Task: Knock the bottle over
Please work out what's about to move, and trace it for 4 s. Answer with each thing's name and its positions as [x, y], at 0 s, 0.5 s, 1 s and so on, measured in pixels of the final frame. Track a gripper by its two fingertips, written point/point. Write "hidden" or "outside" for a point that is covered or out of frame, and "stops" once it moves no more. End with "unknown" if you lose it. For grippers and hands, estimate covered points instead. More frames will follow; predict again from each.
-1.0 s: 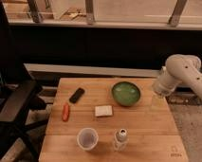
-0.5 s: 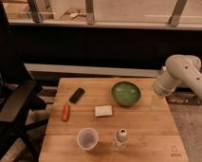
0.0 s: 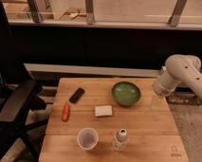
clear plastic bottle with white label: [121, 141] [121, 141] [121, 141] [121, 141] [121, 141] [121, 141] [120, 141] [119, 141] [116, 140]
robot's right gripper: [151, 111]/[148, 91] [151, 111]/[148, 91] [149, 106]/[148, 97] [147, 110]/[147, 109] [141, 133]/[141, 131] [140, 136]/[140, 135] [144, 152]/[144, 151] [132, 158]/[131, 157] [116, 137]/[115, 136]

